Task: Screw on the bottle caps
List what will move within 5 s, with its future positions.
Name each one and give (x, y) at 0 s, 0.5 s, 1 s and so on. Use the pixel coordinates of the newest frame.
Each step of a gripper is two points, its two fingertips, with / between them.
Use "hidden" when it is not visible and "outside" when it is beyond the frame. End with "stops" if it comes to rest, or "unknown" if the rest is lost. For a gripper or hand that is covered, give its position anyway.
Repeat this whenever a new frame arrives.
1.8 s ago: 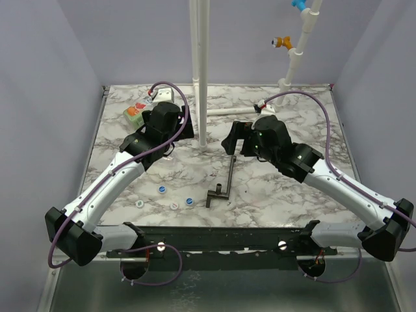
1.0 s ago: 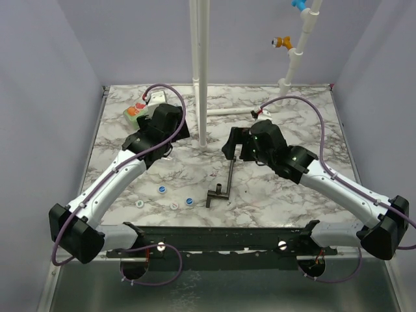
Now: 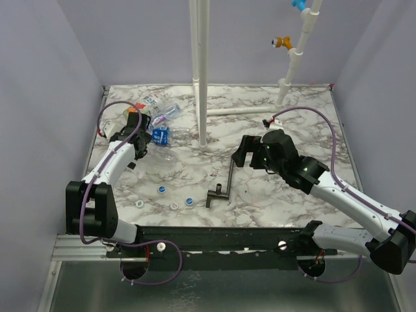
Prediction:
clear plastic bottle: (157, 154) (156, 157) (156, 160) (153, 160) (152, 123) (165, 124) (173, 129) (174, 129) (176, 129) (179, 129) (184, 139)
blue and white bottle cap: (189, 201) (189, 201) (189, 201) (189, 201) (189, 201) (189, 201) hidden hidden hidden hidden (225, 157)
robot's left gripper: (132, 161)/(144, 142) (148, 164)/(156, 146) (153, 162)/(158, 151) (149, 152)/(154, 146) (150, 128)/(158, 127) (159, 130)/(166, 135) (168, 133)/(175, 140) (168, 133)/(175, 140) (170, 133)/(176, 140) (173, 132)/(179, 139) (182, 143)/(187, 150)
robot's right gripper: (233, 155)/(255, 155) (233, 156)/(255, 156) (233, 158)/(254, 158) (228, 163)/(249, 161) (200, 188)/(217, 177) (187, 199)/(195, 191) (186, 206)/(192, 199) (186, 204)/(194, 196) (185, 204)/(192, 196) (195, 193)/(200, 189) (225, 158)/(230, 156)

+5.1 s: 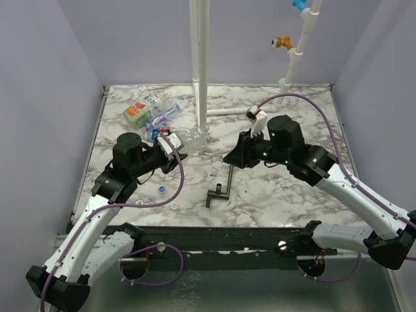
clear plastic bottle: (185, 142) (189, 157) (193, 159) (200, 155) (202, 155) (204, 158) (207, 159) (208, 159) (209, 155) (208, 150) (209, 146)
blue and white bottle cap: (225, 157) (222, 158) (233, 137) (229, 143) (226, 143) (227, 150) (228, 152) (228, 150) (227, 142) (226, 136) (227, 133)
robot's left gripper: (184, 147)/(188, 154) (185, 158)/(188, 166) (190, 157)/(193, 165) (198, 155)/(200, 163) (199, 156)/(202, 164) (202, 161)/(205, 168) (206, 163)/(208, 170) (205, 160)/(208, 167) (201, 150)/(205, 157) (197, 146)/(201, 151) (203, 144)/(208, 149)
robot's right gripper: (225, 158)/(230, 155) (223, 159)/(226, 156) (232, 138)/(235, 136) (228, 146)/(231, 144) (226, 142)/(228, 141) (229, 149)/(231, 148) (230, 152)/(233, 150) (229, 150)/(233, 149) (228, 141)/(232, 143) (223, 133)/(227, 137) (225, 128)/(232, 135)

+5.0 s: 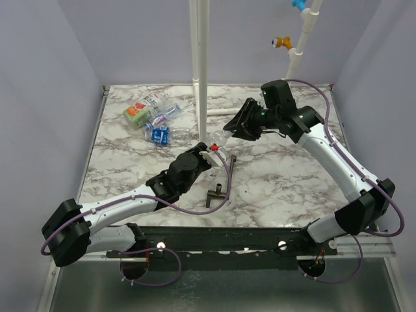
clear plastic bottle: (209, 146) (217, 148) (216, 153) (217, 161) (217, 162) (217, 162) (217, 161) (218, 159) (220, 147) (225, 140) (217, 137)
blue and white bottle cap: (228, 133) (233, 131) (229, 131) (229, 136) (230, 135) (230, 135) (230, 134) (230, 134) (233, 126) (237, 124) (231, 118)
robot's left gripper: (203, 144)/(208, 149) (209, 148)/(214, 153) (213, 153)/(217, 159) (217, 162)/(220, 168) (216, 162)/(218, 168) (216, 161)/(218, 167) (216, 161)/(218, 167) (216, 159)/(218, 165) (216, 149)/(221, 154) (216, 145)/(221, 149) (212, 144)/(218, 148)
robot's right gripper: (225, 128)/(232, 135) (229, 119)/(247, 130) (228, 126)/(244, 121) (223, 136)/(232, 126) (224, 138)/(231, 130) (225, 138)/(232, 131) (226, 137)/(232, 131) (228, 134)/(232, 131) (232, 124)/(237, 124) (235, 121)/(241, 123) (233, 114)/(254, 119)

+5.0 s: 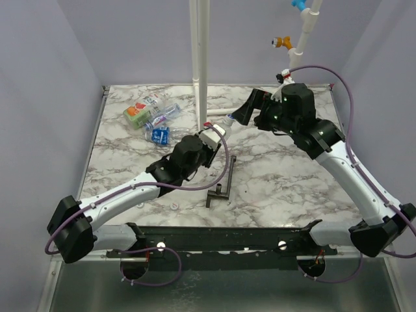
clear plastic bottle: (217, 137) (216, 162) (216, 173) (216, 172) (218, 169) (226, 148) (232, 141) (221, 151) (221, 164) (222, 169) (222, 164)
blue and white bottle cap: (231, 118) (228, 138) (228, 144) (228, 142) (228, 140) (235, 126) (245, 120) (235, 125) (236, 135) stops
robot's left gripper: (212, 144)/(217, 148) (213, 165)/(216, 170) (215, 173)/(217, 179) (216, 172)/(218, 178) (216, 168)/(219, 173) (223, 151)/(229, 155) (223, 147)/(229, 151) (218, 153)/(222, 158) (221, 169)/(223, 174) stops
robot's right gripper: (233, 114)/(254, 119) (223, 141)/(232, 129) (223, 149)/(224, 137) (223, 148)/(224, 141) (224, 143)/(225, 140) (231, 123)/(236, 122) (226, 122)/(244, 125) (235, 122)/(251, 120) (232, 143)/(238, 133) (233, 141)/(236, 134) (233, 139)/(235, 136)

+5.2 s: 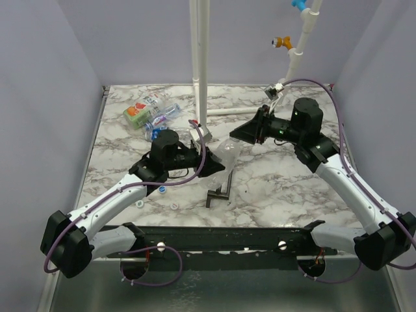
clear plastic bottle: (222, 162) (228, 147) (222, 138) (217, 146) (221, 162) (222, 164) (223, 162) (229, 152) (228, 142) (221, 149) (219, 160)
blue and white bottle cap: (235, 136) (240, 129) (235, 118) (230, 122) (235, 131) (236, 133) (236, 133) (241, 126) (241, 122) (235, 125) (234, 131)
robot's left gripper: (221, 160)/(224, 165) (223, 152)/(229, 156) (216, 144)/(222, 148) (219, 157)/(222, 161) (223, 165)/(223, 170) (223, 167)/(224, 171) (223, 162)/(224, 166) (225, 153)/(230, 156) (225, 149)/(230, 153) (213, 150)/(217, 154) (221, 164)/(221, 169)
robot's right gripper: (232, 132)/(234, 130) (238, 126)/(243, 127) (239, 116)/(259, 123) (248, 125)/(254, 122) (236, 137)/(237, 128) (232, 136)/(232, 131) (231, 132)/(233, 129) (239, 123)/(243, 123) (238, 123)/(252, 127) (239, 117)/(253, 115) (237, 135)/(237, 123)

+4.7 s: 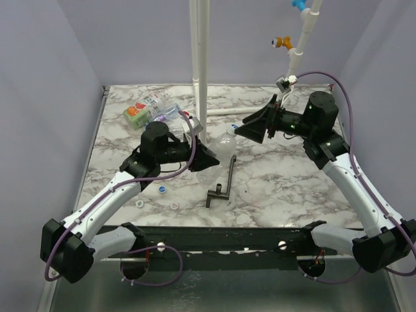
clear plastic bottle: (218, 156) (220, 164) (222, 165) (223, 164) (225, 160) (231, 152) (226, 143) (217, 149) (218, 160) (221, 165) (226, 161)
blue and white bottle cap: (233, 128) (235, 132) (234, 133) (236, 134) (238, 131) (243, 124) (238, 120) (230, 122) (229, 131) (231, 136) (236, 132)
robot's left gripper: (217, 156)/(219, 161) (222, 164)/(222, 169) (222, 164)/(222, 169) (223, 163)/(224, 167) (224, 158)/(226, 162) (228, 153)/(232, 156) (228, 151)/(234, 155) (211, 148)/(216, 152) (220, 166)/(222, 169) (223, 165)/(224, 169) (225, 160)/(227, 163)
robot's right gripper: (237, 129)/(243, 120) (237, 135)/(235, 123) (232, 136)/(231, 129) (231, 131)/(232, 128) (233, 127)/(235, 125) (237, 120)/(241, 120) (241, 119)/(248, 122) (232, 118)/(247, 117) (225, 134)/(230, 127) (226, 133)/(227, 130) (229, 128)/(232, 127)

